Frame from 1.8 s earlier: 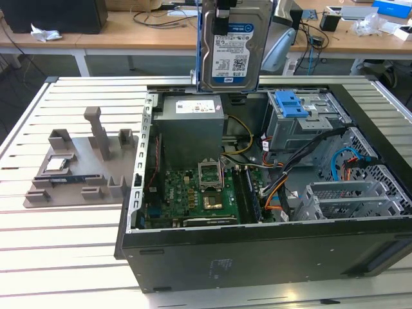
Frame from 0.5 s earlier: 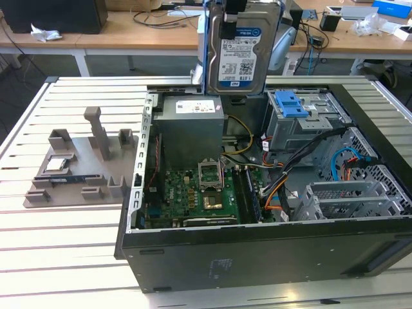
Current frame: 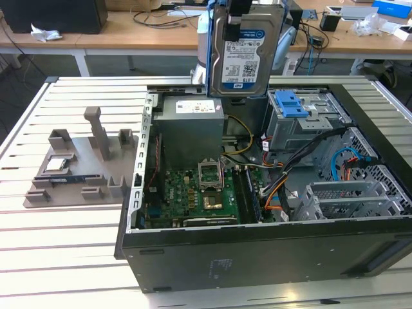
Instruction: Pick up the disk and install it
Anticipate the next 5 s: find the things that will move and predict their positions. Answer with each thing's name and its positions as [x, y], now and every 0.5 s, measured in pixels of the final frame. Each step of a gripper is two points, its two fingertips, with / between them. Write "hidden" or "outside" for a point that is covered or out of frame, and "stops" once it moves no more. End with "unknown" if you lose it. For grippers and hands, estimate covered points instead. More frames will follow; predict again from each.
hard disk in blue caddy: [243, 51] [246, 53] [249, 55] [253, 57] [256, 58] [259, 60] [261, 63] [264, 67] [266, 71] [269, 75] [271, 79]
black two-finger gripper: [232, 41]/[230, 33] [234, 42]/[233, 35] [237, 44]/[236, 37] [241, 46]/[239, 39] [243, 48]/[241, 41] [246, 50]/[244, 43] [249, 53]/[247, 46] [251, 57]/[249, 49] [253, 62]/[251, 54] [256, 66]/[254, 58] [258, 70]/[256, 62]

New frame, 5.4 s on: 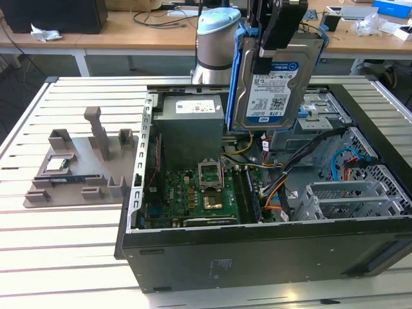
hard disk in blue caddy: [274, 82] [276, 85] [278, 88] [280, 91] [283, 95] [291, 105] [310, 119] [323, 123] [330, 124] [335, 124] [341, 126]
black two-finger gripper: [260, 73]/[257, 65] [262, 77]/[259, 68] [264, 80]/[261, 71] [266, 83]/[263, 75] [269, 87]/[265, 78] [277, 98]/[273, 88] [297, 114]/[292, 104] [311, 119]/[305, 108] [318, 119]/[313, 108] [324, 120]/[318, 109] [329, 122]/[323, 111]

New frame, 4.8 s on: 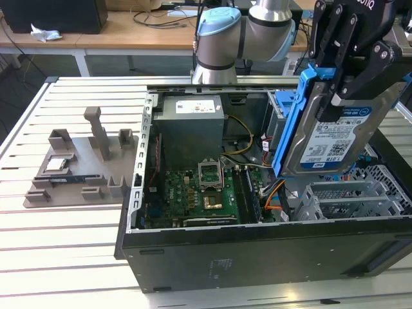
hard disk in blue caddy: [339, 125] [344, 127] [353, 131] [363, 134] [376, 135] [387, 134] [391, 135] [391, 137] [391, 137] stops
black two-finger gripper: [327, 121]/[321, 110] [333, 123]/[327, 112] [342, 127]/[336, 116] [353, 131]/[346, 120] [368, 132]/[360, 121] [381, 131]/[372, 120] [384, 133]/[376, 122] [384, 134]/[376, 123] [384, 135]/[376, 124] [384, 135]/[375, 124] [382, 137]/[374, 126]

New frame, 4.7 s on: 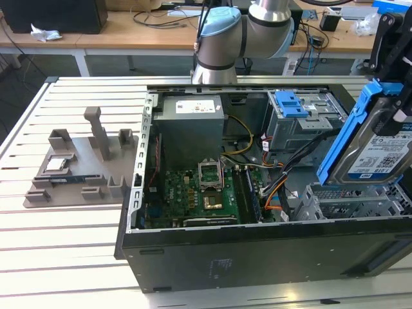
hard disk in blue caddy: [391, 138] [388, 141] [385, 145] [382, 148] [379, 151] [377, 154] [375, 156] [373, 158] [371, 160] [370, 162] [368, 164]
black two-finger gripper: [384, 135]/[375, 124] [381, 139]/[373, 128] [378, 142]/[370, 131] [375, 145]/[368, 134] [372, 149]/[365, 138] [370, 151]/[363, 140] [368, 154]/[361, 143] [366, 156]/[359, 145] [364, 158]/[357, 147] [362, 160]/[355, 149] [360, 162]/[353, 151]

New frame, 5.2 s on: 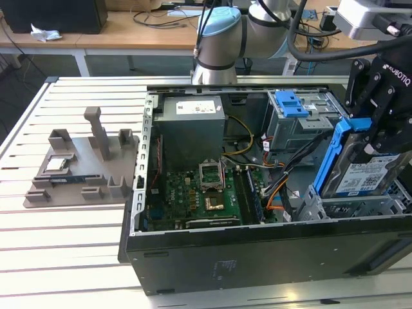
hard disk in blue caddy: [368, 165] [358, 178] [335, 206] stops
black two-finger gripper: [359, 162]/[352, 151] [358, 164]/[350, 150] [360, 165]/[348, 144] [356, 160]/[350, 149] [354, 156]/[352, 153] [360, 156]/[358, 152] [368, 156]/[366, 152] [377, 157]/[375, 153] [380, 158]/[376, 151] [381, 160]/[375, 149] [383, 161]/[374, 147]

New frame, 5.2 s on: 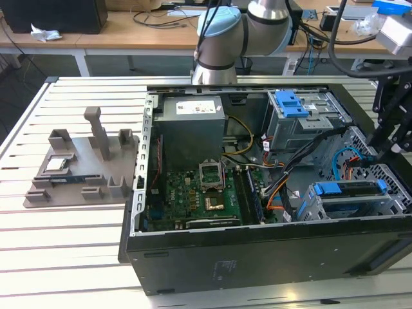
black SATA cable connector: [363, 162] [363, 162] [363, 162] [363, 163] [363, 163] [364, 164] [366, 165] [365, 168] [364, 172] [363, 176] [364, 176]
black two-finger gripper: [384, 162]/[374, 146] [382, 164]/[373, 149] [379, 168]/[369, 153] [376, 170]/[366, 156] [373, 168]/[368, 160] [373, 169]/[369, 164] [375, 174]/[371, 168] [372, 177]/[369, 171] [370, 181]/[366, 175] [367, 184]/[364, 178] [368, 184]/[364, 178]

